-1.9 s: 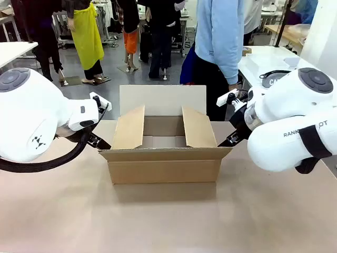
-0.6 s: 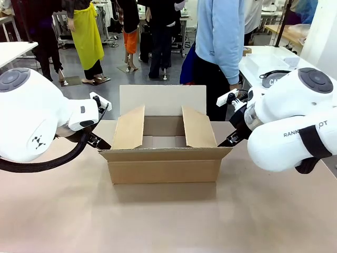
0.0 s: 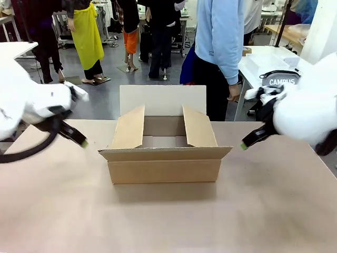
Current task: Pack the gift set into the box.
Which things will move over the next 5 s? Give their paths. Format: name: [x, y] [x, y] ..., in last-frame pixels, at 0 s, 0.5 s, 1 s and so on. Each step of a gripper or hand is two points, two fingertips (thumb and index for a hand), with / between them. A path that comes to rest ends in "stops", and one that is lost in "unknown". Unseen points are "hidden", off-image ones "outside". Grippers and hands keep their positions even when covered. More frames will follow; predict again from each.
hand on the left: [238, 99]/[233, 101] [238, 99]/[232, 101] [237, 99]/[232, 101] [236, 100]/[230, 101] [236, 99]/[230, 101] [237, 99]/[231, 101] [236, 99]/[230, 101] [232, 98]/[227, 100] [231, 97]/[225, 100] [234, 98]/[229, 100] [236, 98]/[231, 101]
hand on the right: outside outside outside [276, 45]/[284, 45] [270, 46]/[278, 47] [263, 47]/[269, 48] [259, 51]/[264, 51] outside outside [259, 51]/[264, 52] outside
robot's left gripper: [84, 146]/[67, 135] outside outside outside [91, 109]/[81, 113] [102, 116]/[91, 117] [146, 108]/[124, 108] [152, 109]/[128, 109] [159, 118]/[134, 118] [153, 127]/[127, 125] [152, 130]/[126, 128]
robot's right gripper: [262, 139]/[244, 146] [331, 124]/[322, 108] outside outside [242, 105]/[226, 102] [231, 109]/[216, 110] [216, 105]/[223, 115] [217, 104]/[226, 114] [219, 103]/[228, 114] [221, 101]/[225, 110] [219, 101]/[221, 110]

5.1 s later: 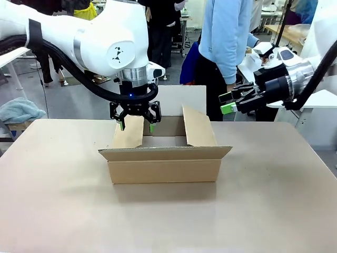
grey CAMPUS pencil case: hidden hidden hidden hidden hidden hidden [281, 80] [280, 77] [279, 73] hidden hidden
hand on the left: [236, 98]/[231, 101] [232, 98]/[227, 101] [228, 100]/[223, 102] [226, 101]/[220, 104] [237, 99]/[231, 102] [237, 99]/[231, 102] [232, 100]/[225, 102] [228, 101]/[222, 103] [228, 100]/[222, 102] [231, 98]/[226, 101] [233, 99]/[226, 102]
hand on the right: outside outside [298, 59]/[305, 59] outside [276, 50]/[283, 49] outside outside [285, 62]/[292, 63] [276, 66]/[283, 69] outside outside
robot's left gripper: [152, 131]/[125, 129] [146, 132]/[121, 129] [136, 120]/[108, 117] [110, 119]/[81, 120] [98, 125]/[72, 133] stops
robot's right gripper: [219, 101]/[221, 110] [220, 101]/[222, 109] [220, 100]/[222, 109] [220, 100]/[222, 109] [220, 100]/[222, 109] [220, 100]/[222, 109] [188, 94]/[182, 102] [195, 109]/[174, 119] [201, 118]/[177, 127] [201, 126]/[175, 129] [196, 132]/[171, 134]

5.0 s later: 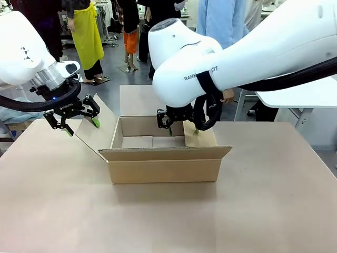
white plastic basket: hidden hidden hidden hidden hidden hidden [227, 69] [226, 69] [222, 68] [202, 55] [175, 73]
grey CAMPUS pencil case: hidden hidden hidden hidden hidden hidden [228, 69] [226, 69] [221, 69] [201, 55] [174, 75]
white digital clock: hidden hidden hidden hidden hidden hidden [226, 61] [226, 61] [225, 60] hidden [178, 77]
hand on the left: [233, 99]/[226, 102] [234, 96]/[228, 99] outside outside outside outside [209, 57]/[211, 65] [205, 58]/[207, 66] [200, 56]/[199, 65] [178, 38]/[172, 49] [141, 53]/[133, 63]
robot's right gripper: [196, 132]/[171, 134] [200, 130]/[176, 133] [214, 121]/[191, 123] [224, 112]/[200, 114] [244, 97]/[218, 102] [249, 114]/[223, 116] [258, 132]/[231, 133] stops

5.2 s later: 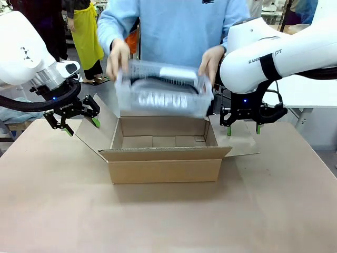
white plastic basket: [164, 90] [163, 132] [162, 141] stops
grey CAMPUS pencil case: [164, 94] [161, 141] [160, 151] stops
white digital clock: [178, 77] [175, 126] [175, 136] stops
hand on the left: [126, 71]/[116, 80] [137, 116]/[119, 130] [136, 73]/[131, 87] outside outside outside [121, 115]/[118, 120] [104, 105]/[108, 111] [118, 113]/[120, 123] [125, 123]/[123, 137] [111, 124]/[104, 140]
hand on the right: [200, 74]/[211, 86] [195, 118]/[206, 130] [205, 70]/[199, 92] [207, 101]/[207, 110] [207, 112]/[210, 116] [207, 113]/[210, 117] [207, 112]/[210, 117] [229, 110]/[233, 118] [236, 104]/[238, 114] [222, 107]/[227, 117] [208, 117]/[220, 127]
robot's left gripper: [98, 126]/[73, 134] [98, 126]/[73, 134] [98, 126]/[73, 134] [98, 126]/[73, 134] [98, 125]/[74, 134] [36, 72]/[37, 99] [8, 77]/[30, 108] outside/[20, 97] outside/[23, 101] stops
robot's right gripper: [257, 133]/[231, 134] [257, 133]/[231, 134] [257, 133]/[231, 134] [257, 133]/[231, 134] [256, 133]/[230, 133] [262, 111]/[242, 101] [284, 120]/[282, 101] [278, 114]/[271, 97] stops

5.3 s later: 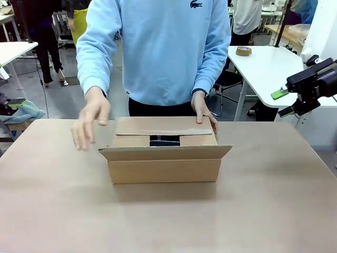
brown cardboard box: [164, 150] [164, 150] [164, 153] [164, 156] stops
hand on the left: [103, 124]/[93, 142] [145, 145]/[147, 172] [146, 138]/[140, 160] [148, 130]/[133, 147] [150, 124]/[127, 137] stops
hand on the right: [199, 122]/[216, 133] [191, 122]/[195, 122] [190, 129]/[198, 134] [190, 136]/[201, 145] [189, 138]/[203, 151] [185, 123]/[199, 137] stops
robot's left gripper: outside/[23, 101] outside/[23, 101] outside/[23, 101] outside/[23, 101] outside/[23, 101] [9, 71]/[34, 103] [121, 111]/[133, 116] [111, 110]/[115, 96] [113, 111]/[117, 97] [129, 127]/[135, 110] [140, 145]/[146, 130]
robot's right gripper: [279, 115]/[272, 98] [279, 115]/[272, 98] [279, 115]/[272, 98] [279, 115]/[272, 98] [279, 115]/[272, 98] [260, 116]/[255, 102] [190, 108]/[191, 111] [185, 100]/[194, 116] [185, 99]/[194, 116] [178, 109]/[184, 128] [176, 127]/[180, 146]

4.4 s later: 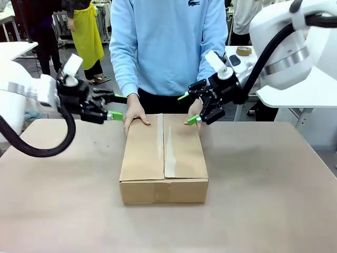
brown tape roll: [244, 51] [244, 51] [244, 51] [244, 51] [244, 51] [244, 51] [244, 51] [246, 50] [225, 57] [198, 65] [170, 74]
hand on the left: [150, 124]/[127, 137] [150, 124]/[127, 137] [150, 121]/[131, 132] [151, 115]/[138, 123] [152, 109]/[145, 115] [162, 122]/[156, 126] [197, 114]/[191, 118] [217, 95]/[213, 99] [199, 76]/[197, 80] [173, 57]/[172, 62] [146, 38]/[148, 43]
hand on the right: [186, 123]/[199, 137] [186, 123]/[199, 136] [187, 119]/[196, 131] [188, 114]/[190, 122] [188, 108]/[184, 114] [210, 96]/[212, 101] [227, 61]/[232, 59] [239, 48]/[247, 46] [222, 51]/[229, 52] [198, 55]/[202, 61] [175, 59]/[175, 70]
robot's left gripper: [124, 118]/[129, 102] [138, 143]/[145, 128] [142, 149]/[148, 134] stops
robot's right gripper: [179, 104]/[187, 123] [176, 125]/[180, 144] [177, 130]/[181, 148] stops

